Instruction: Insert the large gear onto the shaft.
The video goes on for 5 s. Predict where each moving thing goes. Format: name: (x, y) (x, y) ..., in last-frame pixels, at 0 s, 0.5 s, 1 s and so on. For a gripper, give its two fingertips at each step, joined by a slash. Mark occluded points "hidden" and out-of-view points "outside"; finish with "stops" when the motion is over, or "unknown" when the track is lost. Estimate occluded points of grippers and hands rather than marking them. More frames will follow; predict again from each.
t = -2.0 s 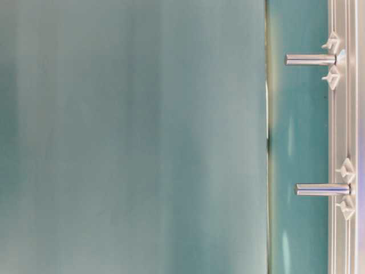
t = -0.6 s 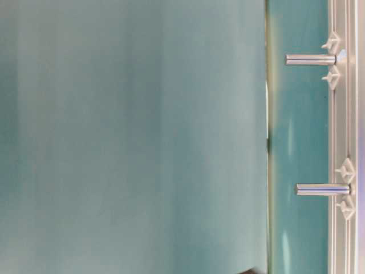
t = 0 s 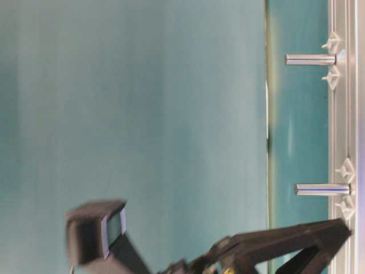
robot's left gripper: (327, 221)/(329, 222) outside outside outside outside outside outside outside outside outside outside

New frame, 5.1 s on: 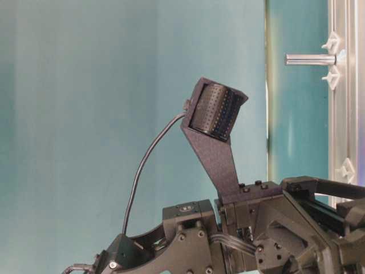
large blue gear: hidden hidden hidden hidden hidden hidden hidden (332, 157) (270, 119) (238, 86) (256, 49)
robot's left gripper: outside outside outside outside outside outside (358, 160)/outside (278, 133)/(309, 145) (218, 108)/(233, 115) (197, 72)/(209, 74) (222, 39)/(240, 37)

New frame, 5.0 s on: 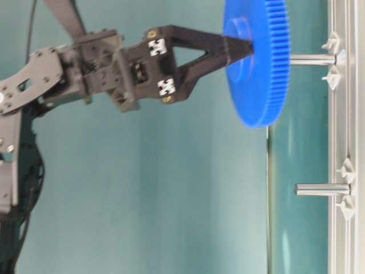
large blue gear: (257, 47) (274, 47) (280, 52) (286, 58) (288, 59) (288, 59) (287, 59) (287, 59) (285, 59) (304, 59) (326, 59)
robot's left gripper: (223, 38)/(241, 36) (242, 39)/(262, 35) (260, 48)/(283, 46) (259, 62)/(281, 60) (256, 59)/(278, 57) (256, 58)/(278, 57) (254, 56)/(277, 54) (253, 56)/(277, 54) (248, 57)/(270, 53) (258, 53)/(283, 50) (258, 53)/(283, 49)

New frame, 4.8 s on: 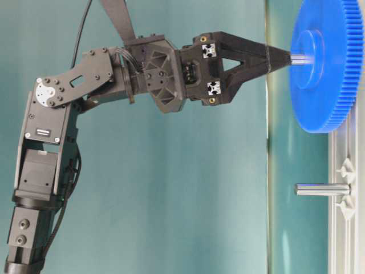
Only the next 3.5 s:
robot's left gripper: (259, 53)/(283, 49) (258, 53)/(282, 49) (231, 56)/(250, 53) (190, 44)/(201, 35) (184, 47)/(193, 38) (179, 49)/(186, 39) (181, 63)/(188, 53) (166, 57)/(171, 45)

